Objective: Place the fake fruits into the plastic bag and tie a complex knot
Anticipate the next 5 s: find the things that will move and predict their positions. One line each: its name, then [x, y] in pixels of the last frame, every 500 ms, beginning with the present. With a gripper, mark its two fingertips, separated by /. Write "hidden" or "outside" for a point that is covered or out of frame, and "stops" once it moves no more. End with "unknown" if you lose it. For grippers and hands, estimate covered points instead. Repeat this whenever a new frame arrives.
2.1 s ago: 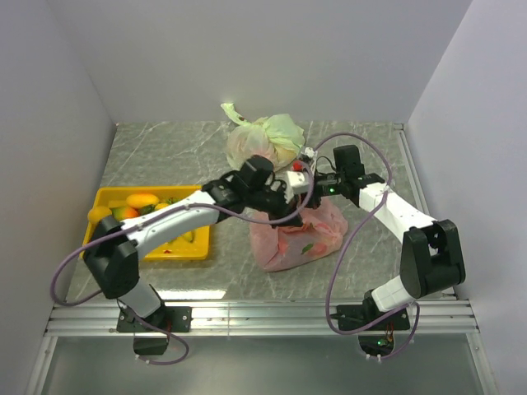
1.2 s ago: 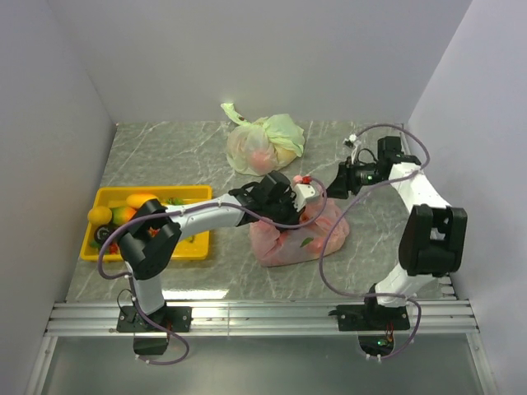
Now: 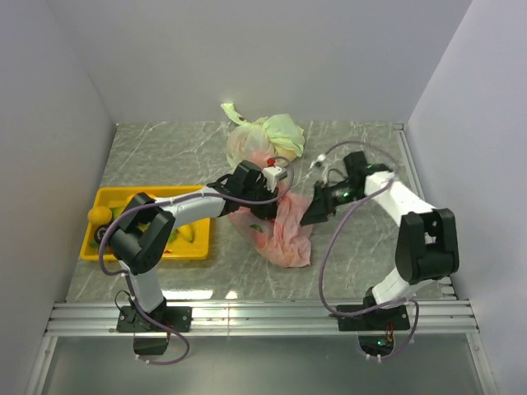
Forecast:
pink plastic bag of fruit: [277, 230] [278, 230] [278, 231] [281, 236] [281, 237] [281, 239] [280, 240] [281, 239] [283, 239] [283, 241] [282, 244]
robot's left gripper: [279, 216]/[279, 216] [280, 216]/[280, 216] [289, 217]/[289, 217] [293, 222]/[293, 222] [289, 225]/[289, 225] [291, 228]/[291, 228] [302, 232]/[302, 232] [299, 223]/[299, 223] [296, 226]/[296, 226] [302, 227]/[302, 227] [305, 226]/[305, 226]
robot's right gripper: [300, 223]/[303, 218] [306, 184]/[313, 181] [295, 228]/[303, 224] [287, 230]/[295, 226] [318, 209]/[321, 209] [296, 227]/[305, 227] [287, 229]/[295, 230] [292, 225]/[297, 221] [308, 222]/[314, 215] [303, 228]/[305, 227] [291, 229]/[297, 224]

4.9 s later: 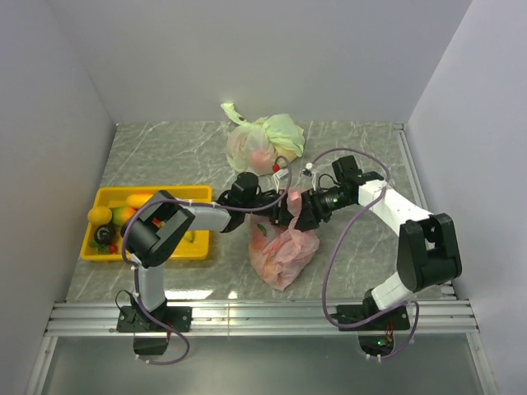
pink plastic bag of fruit: [282, 244] [278, 244] [278, 241] [280, 240] [281, 240] [281, 242] [280, 242] [280, 238] [281, 235] [282, 233] [286, 231]
robot's left gripper: [306, 228]/[306, 228] [304, 225]/[304, 225] [305, 221]/[305, 221] [304, 224]/[304, 224] [304, 225]/[304, 225] [304, 228]/[304, 228] [306, 227]/[306, 227] [307, 218]/[307, 218] [305, 209]/[305, 209] [308, 206]/[308, 206] [311, 202]/[311, 202]
robot's right gripper: [293, 231]/[300, 226] [280, 226]/[285, 221] [277, 219]/[285, 213] [299, 215]/[305, 206] [314, 220]/[317, 219] [294, 216]/[301, 212] [284, 219]/[291, 216] [282, 215]/[289, 212] [278, 207]/[288, 204] [298, 209]/[309, 203] [298, 213]/[303, 212]

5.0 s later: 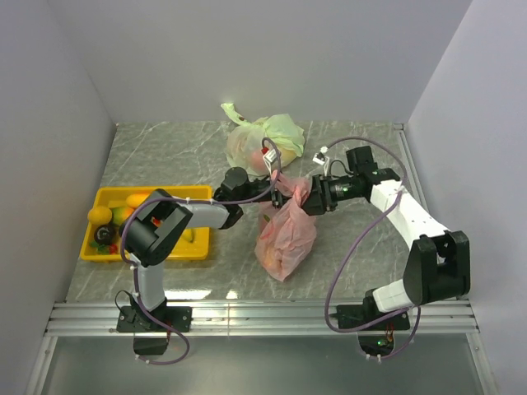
robot's left gripper: [311, 203]/[311, 203] [313, 210]/[313, 210] [315, 218]/[315, 218] [316, 221]/[316, 221] [316, 222]/[316, 222] [315, 224]/[315, 224] [277, 208]/[279, 211] [283, 201]/[289, 215] [284, 203]/[284, 203] [250, 206]/[250, 206] [247, 208]/[247, 208]
robot's right gripper: [296, 214]/[301, 212] [289, 219]/[298, 217] [316, 222]/[322, 221] [315, 212]/[319, 214] [313, 216]/[315, 219] [314, 217]/[314, 217] [317, 218]/[317, 218] [318, 221]/[318, 221] [320, 219]/[320, 219] [354, 216]/[354, 216] [338, 228]/[350, 222]

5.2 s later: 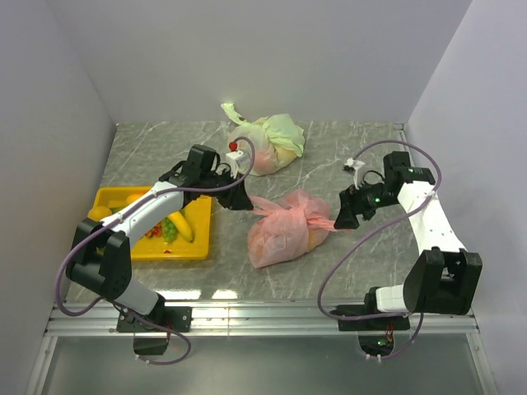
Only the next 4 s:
pink plastic bag of fruit: [289, 229] [289, 229] [290, 228] [293, 222] [293, 222] [296, 209] [297, 196] stops
robot's left gripper: [251, 205]/[253, 207] [252, 205]/[256, 208] [257, 208]/[257, 208] [237, 203]/[237, 203] [231, 209]/[231, 209] [237, 169]/[237, 169] [237, 179]/[238, 180] [207, 148]/[228, 159] [189, 178]/[212, 186]
robot's right gripper: [335, 226]/[347, 215] [332, 228]/[336, 224] [335, 226]/[335, 226] [352, 225]/[352, 225] [352, 231]/[352, 231] [362, 188]/[362, 188] [350, 203]/[350, 202] [348, 177]/[369, 165] [319, 219]/[338, 206]

